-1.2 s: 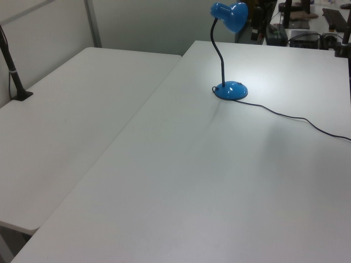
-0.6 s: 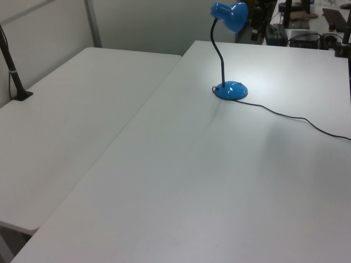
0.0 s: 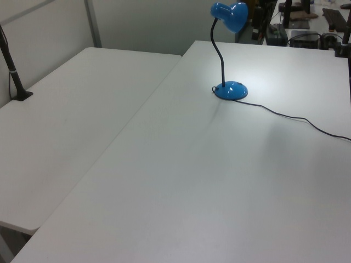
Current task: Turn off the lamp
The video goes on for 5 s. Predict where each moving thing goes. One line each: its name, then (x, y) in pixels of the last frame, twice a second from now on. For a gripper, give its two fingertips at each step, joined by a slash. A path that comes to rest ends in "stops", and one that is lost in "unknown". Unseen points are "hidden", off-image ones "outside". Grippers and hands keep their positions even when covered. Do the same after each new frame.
gripper: (262, 33)/(255, 40) (272, 29)/(275, 37) (271, 47)/(272, 54) (257, 64)/(257, 64) (249, 77)/(249, 77) (245, 81)/(245, 81) (242, 81)/(242, 81) (242, 83)/(242, 83) (243, 84)/(243, 84) (268, 79)/(268, 81) (281, 61)/(281, 68)

